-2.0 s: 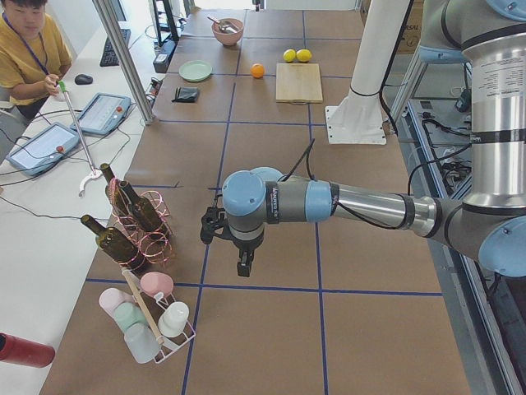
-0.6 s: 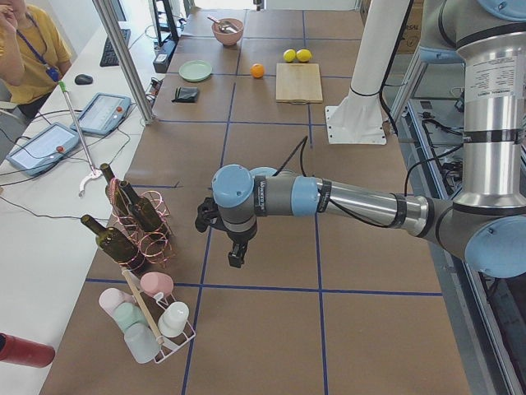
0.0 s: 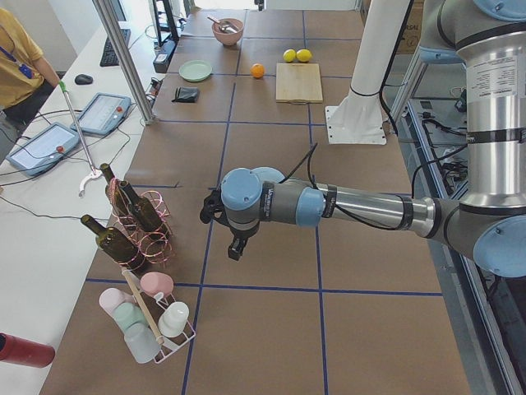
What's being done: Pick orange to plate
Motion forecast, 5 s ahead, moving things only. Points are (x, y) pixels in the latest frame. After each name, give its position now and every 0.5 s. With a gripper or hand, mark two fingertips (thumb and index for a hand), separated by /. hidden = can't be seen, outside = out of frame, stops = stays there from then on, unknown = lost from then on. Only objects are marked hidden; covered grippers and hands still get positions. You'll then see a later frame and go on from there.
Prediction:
light blue plate: (264, 184) (264, 184) (264, 184) (264, 184) (264, 184) (264, 184) (264, 183) (262, 160) (261, 137) (259, 114) (260, 115)
human hand (person's right) on the left: outside outside outside (17, 10)/(21, 9) (17, 11)/(22, 10) (18, 12)/(22, 11) (20, 14)/(23, 13) (17, 21)/(17, 19) (14, 28)/(10, 26) (11, 34)/(3, 32) (16, 61)/(10, 61)
robot's left gripper: (240, 252)/(252, 226) (241, 246)/(252, 220) (239, 242)/(249, 215) (244, 227)/(251, 202) (254, 215)/(257, 193) (256, 212)/(259, 193) (262, 209)/(264, 195) (263, 201)/(263, 200) (255, 151)/(255, 150) (264, 127)/(264, 126) (267, 130)/(267, 130)
robot's right gripper: (261, 9)/(257, 4) (262, 10)/(258, 5) (259, 18)/(256, 13) (257, 24)/(255, 19) stops

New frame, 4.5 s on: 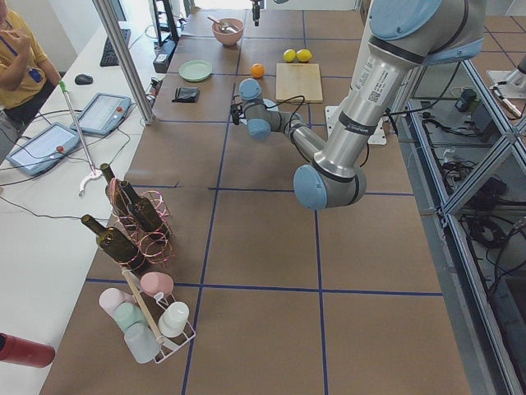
human hand (person's right) on the left: (11, 35)/(2, 33) (16, 63)/(11, 63) (22, 91)/(19, 93) (28, 119)/(27, 123) (27, 124)/(25, 131) (32, 118)/(31, 125) (42, 105)/(45, 109) (50, 97)/(55, 99) stops
human hand (person's left) on the right: (58, 83)/(60, 87) (58, 83)/(60, 87) (58, 83)/(60, 87) (58, 83)/(60, 87) (56, 79)/(57, 84) (30, 39)/(23, 40) (26, 29)/(20, 30) (27, 30)/(21, 31) (28, 30)/(22, 30) stops
robot's left gripper: (264, 127)/(264, 126) (267, 130)/(267, 130) (266, 128)/(265, 118) (265, 126)/(264, 108) (266, 125)/(264, 107) (266, 126)/(265, 107) (266, 126)/(265, 108) (266, 127)/(265, 109) (267, 125)/(265, 107) (267, 123)/(266, 105) (266, 117)/(266, 98)
robot's right gripper: (257, 25)/(255, 19) (257, 25)/(256, 20) (257, 29)/(255, 24) (251, 48)/(251, 41) (252, 64)/(253, 56) (255, 69)/(255, 61) (256, 72)/(256, 64) (257, 74)/(257, 65) (257, 75)/(257, 67) (256, 74)/(256, 67) (262, 102)/(264, 96)

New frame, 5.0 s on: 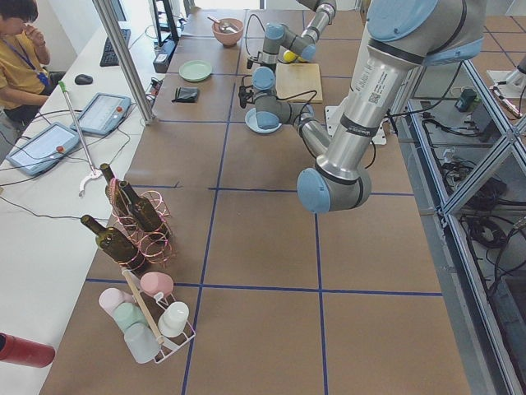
human hand (person's left) on the right: (29, 28)/(24, 27) (29, 27)/(24, 26) (29, 27)/(24, 26) (29, 26)/(24, 25) (27, 25)/(22, 22) (25, 23)/(21, 19) (24, 20)/(19, 16) (20, 18)/(16, 12) (28, 32)/(24, 29) (42, 56)/(37, 58) (51, 72)/(47, 79)
robot's left gripper: (266, 117)/(266, 98) (267, 113)/(266, 93) (268, 115)/(268, 95) (268, 116)/(268, 96) (268, 117)/(268, 96) (268, 119)/(267, 99) (264, 143)/(265, 123) (243, 193)/(253, 173) (228, 243)/(242, 220) (236, 263)/(248, 236) (244, 263)/(253, 235)
robot's right gripper: (262, 100)/(263, 94) (264, 115)/(265, 108) (262, 117)/(264, 110) (262, 118)/(264, 110) (262, 116)/(264, 108) (264, 87)/(266, 82) (254, 48)/(255, 43) (249, 19)/(247, 14) (253, 5)/(250, 0) stops

